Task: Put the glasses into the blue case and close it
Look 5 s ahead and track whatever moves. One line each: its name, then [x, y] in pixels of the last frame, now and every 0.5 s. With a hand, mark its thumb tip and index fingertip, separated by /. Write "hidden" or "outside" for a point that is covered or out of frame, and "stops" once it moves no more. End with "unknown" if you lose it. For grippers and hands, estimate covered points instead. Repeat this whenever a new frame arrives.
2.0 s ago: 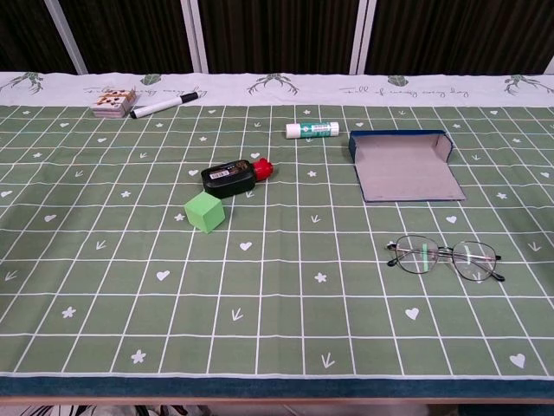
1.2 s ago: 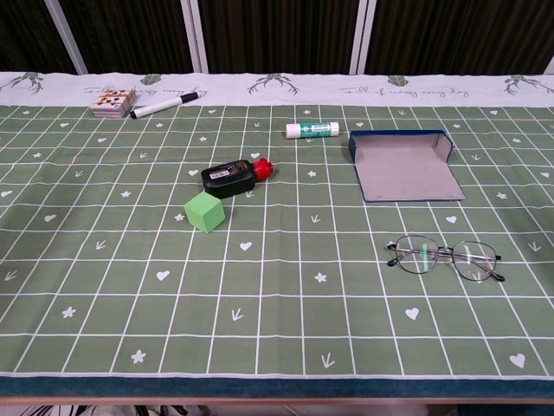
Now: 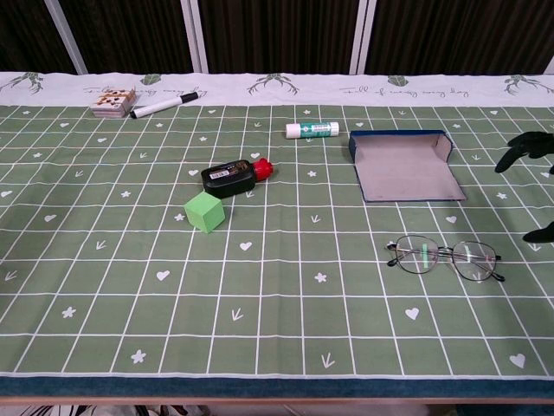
black wire-frame glasses: [445, 258] [445, 258] [445, 258] [445, 258] [443, 256] [442, 254] [441, 252] [440, 252] [438, 251] [438, 205] [432, 154]
five-fingered robot hand: [525, 237]/[498, 171] [464, 257]/[448, 207] [449, 246]/[442, 217] [439, 250]/[435, 224] [438, 248]/[439, 231] [436, 247]/[441, 237] [437, 245]/[441, 239] [436, 245]/[439, 240] [434, 243]/[438, 239] [436, 200]/[439, 196] [429, 146]/[431, 142]

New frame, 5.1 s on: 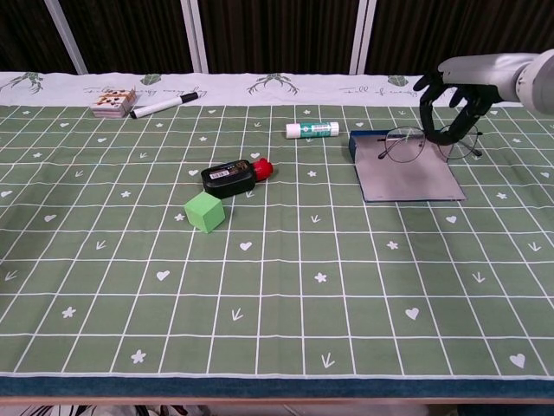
black wire-frame glasses: [430, 144] [415, 128] [414, 149] [410, 150] [408, 151] [404, 154] stops
five-fingered robot hand: [428, 135]/[429, 132] [414, 122]/[415, 120] [411, 143]/[412, 140] [409, 146]/[409, 142] [406, 146]/[407, 143] [403, 149]/[403, 146] [403, 146]/[401, 145] [405, 137]/[388, 121] [440, 148]/[411, 110] [463, 175]/[432, 128] [443, 179]/[415, 141]

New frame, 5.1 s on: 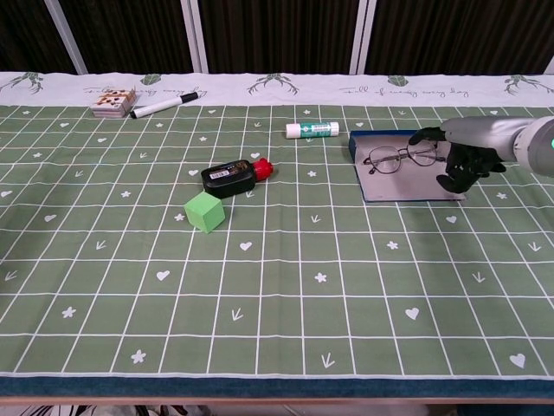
five-fingered robot hand: [437, 179]/[410, 143] [427, 174]/[402, 146] [426, 179]/[401, 153] [425, 181]/[401, 156] [424, 179]/[400, 155] [416, 178]/[395, 154] [415, 172]/[396, 149] [417, 166]/[399, 145] [422, 168]/[402, 134] [437, 181]/[411, 108] [440, 186]/[414, 102]

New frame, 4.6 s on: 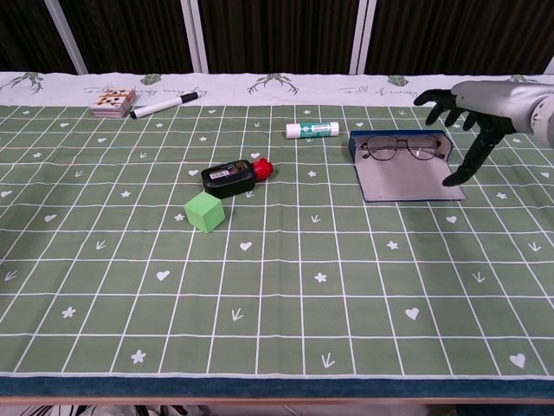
five-fingered robot hand: [444, 184]/[415, 103] [439, 186]/[414, 101] [426, 194]/[400, 125] [421, 201]/[397, 138] [420, 203]/[398, 145] [418, 204]/[398, 148] [417, 203]/[398, 151] [415, 202]/[400, 154] [413, 188]/[401, 152] [418, 193]/[404, 155] [420, 197]/[406, 155]

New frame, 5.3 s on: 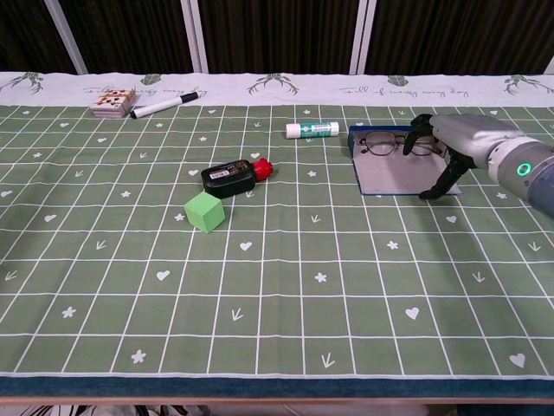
black wire-frame glasses: [401, 143] [401, 143] [400, 140] [397, 134] [395, 129] [394, 128] [394, 128] [393, 130] [394, 144] [399, 158] [406, 163]
blue glasses case: [403, 159] [402, 159] [401, 157] [399, 147] [396, 136] [396, 134] [396, 134] [396, 136] [397, 149] [404, 162] [411, 166]
five-fingered robot hand: [420, 196]/[405, 153] [415, 196]/[401, 156] [410, 191]/[399, 155] [410, 174]/[400, 148] [407, 150]/[398, 125] [407, 143]/[401, 125] [401, 145]/[401, 140] [398, 147]/[400, 141] [406, 157]/[406, 151] [420, 164]/[419, 157] [428, 160]/[427, 153]

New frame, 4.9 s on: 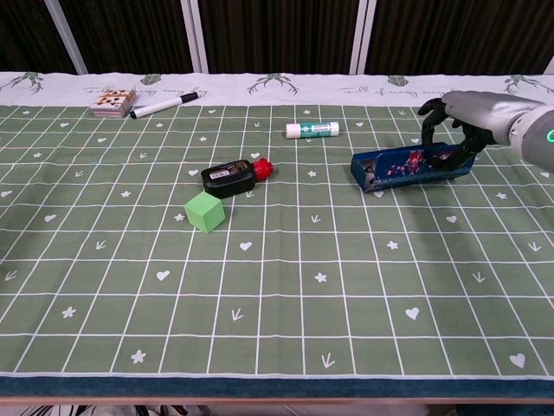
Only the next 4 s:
black wire-frame glasses: [407, 164] [403, 157] [401, 155] [404, 153] [404, 151] [408, 150] hidden hidden hidden
blue glasses case: [411, 166] [409, 160] [408, 154] [408, 150] stops
five-fingered robot hand: [428, 160]/[428, 153] [422, 155]/[420, 150] [417, 145]/[415, 139] [415, 138]/[415, 130] [411, 133]/[412, 126] [416, 133]/[404, 107] [418, 127]/[408, 84] outside outside

